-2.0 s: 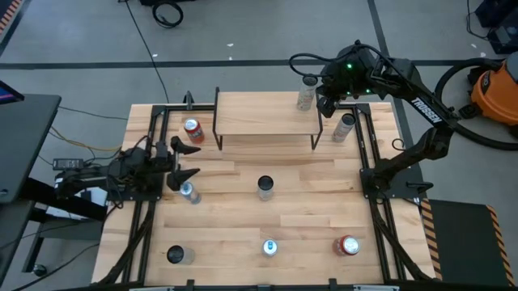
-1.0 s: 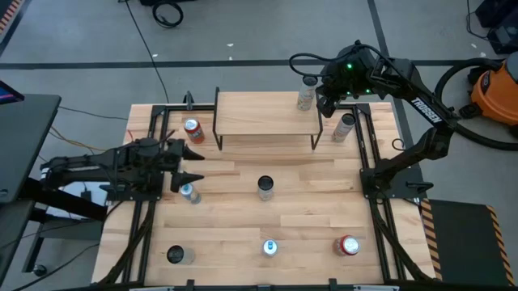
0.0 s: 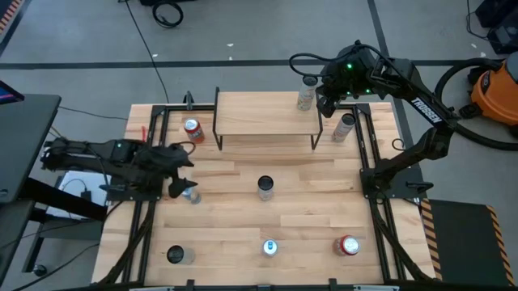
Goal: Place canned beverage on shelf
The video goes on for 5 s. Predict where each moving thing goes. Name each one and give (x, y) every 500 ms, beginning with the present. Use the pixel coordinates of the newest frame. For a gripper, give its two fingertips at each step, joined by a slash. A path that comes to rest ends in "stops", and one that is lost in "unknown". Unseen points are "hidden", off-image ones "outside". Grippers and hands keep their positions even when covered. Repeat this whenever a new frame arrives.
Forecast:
blue and silver slim can: (190, 192) (190, 192) (190, 192) (190, 192) (191, 192) (200, 179) (214, 156) (225, 128) (233, 106) (238, 112) (240, 113)
robot's left gripper: (194, 167)/(197, 185) (192, 176)/(195, 195) (190, 180)/(195, 198) (189, 181)/(193, 198) (190, 184)/(193, 195) (197, 176)/(199, 188) (215, 149)/(216, 162) (226, 113)/(228, 126) (232, 95)/(233, 108) (237, 98)/(237, 111) (244, 111)/(243, 124)
robot's right gripper: (315, 92)/(316, 91) (315, 92)/(316, 91) (315, 92)/(316, 91) (315, 92)/(316, 91) (315, 92)/(316, 91) (315, 92)/(316, 91) (315, 92)/(316, 91) (315, 92)/(316, 91) (315, 92)/(316, 91) (311, 100)/(312, 98) (301, 113)/(301, 111)

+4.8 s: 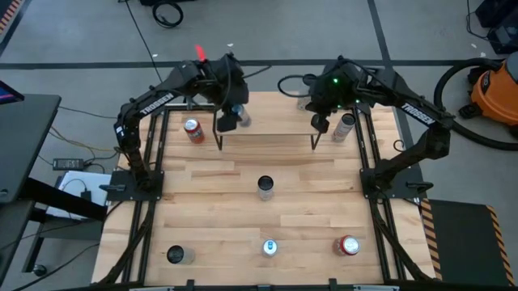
blue and silver slim can: (241, 116) (238, 108) (235, 101) (231, 94) (229, 93) (227, 94) (227, 98) stops
robot's left gripper: (242, 107)/(241, 121) (244, 111)/(243, 125) (243, 110)/(242, 123) (230, 85)/(231, 98) (224, 85)/(226, 97) (224, 84)/(227, 96) (225, 87)/(228, 99) (225, 85)/(229, 97) (228, 80)/(231, 93) (228, 77)/(231, 91) (221, 82)/(225, 95)
robot's right gripper: (305, 110)/(305, 109) (296, 118)/(297, 113) (295, 120)/(296, 111) stops

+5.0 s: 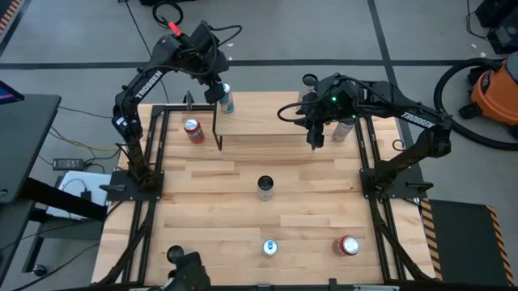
robot's left gripper: (221, 82)/(225, 95) (222, 80)/(227, 93) (223, 81)/(228, 93) (223, 79)/(228, 91) (223, 78)/(228, 91) (224, 79)/(228, 93) (235, 96)/(236, 105) (238, 105)/(238, 111) (231, 108)/(231, 112) (228, 117)/(228, 117) (227, 107)/(227, 107)

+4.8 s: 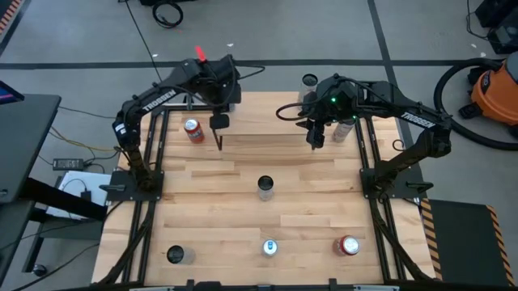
robot's left gripper: (228, 111)/(228, 111) (227, 104)/(227, 104) (225, 100)/(225, 100) (222, 96)/(222, 97) (221, 97)/(221, 97) (225, 105)/(225, 105) (221, 109)/(221, 109) stops
robot's right gripper: (296, 125)/(298, 116) (296, 125)/(298, 116) (296, 125)/(298, 116) (296, 125)/(298, 116) (296, 125)/(298, 116) (296, 132)/(297, 122) (296, 144)/(296, 134) (292, 151)/(291, 140) (285, 148)/(284, 137) (291, 160)/(289, 137) (281, 156)/(280, 129)

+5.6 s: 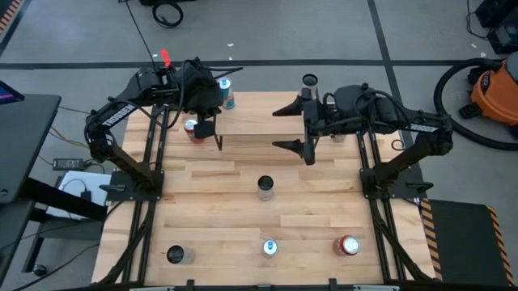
silver can with black top: (265, 188) (265, 188) (265, 188) (265, 188) (265, 188) (265, 188) (265, 189) (265, 190) (264, 189) (264, 188) (259, 175)
robot's left gripper: (220, 112)/(220, 112) (212, 117)/(212, 117) (206, 122)/(206, 123) stops
robot's right gripper: (272, 144)/(272, 115) (278, 158)/(274, 130) (280, 183)/(276, 158) (275, 192)/(271, 169) (272, 195)/(269, 173) (271, 193)/(270, 172) (271, 192)/(271, 171) (267, 198)/(266, 177) (263, 197)/(263, 177) (263, 193)/(263, 179) (258, 185)/(260, 172)

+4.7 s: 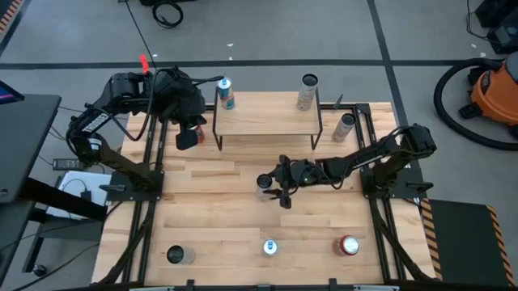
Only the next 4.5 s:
silver can with black top: (264, 188) (256, 167) (250, 142) (253, 103) (254, 89) (254, 93) stops
robot's right gripper: (263, 190)/(263, 177) (255, 177)/(257, 164) (246, 142)/(249, 128) (249, 102)/(255, 89) (255, 87)/(261, 76) (249, 96)/(254, 85) (250, 95)/(255, 84) (250, 94)/(256, 81) stops

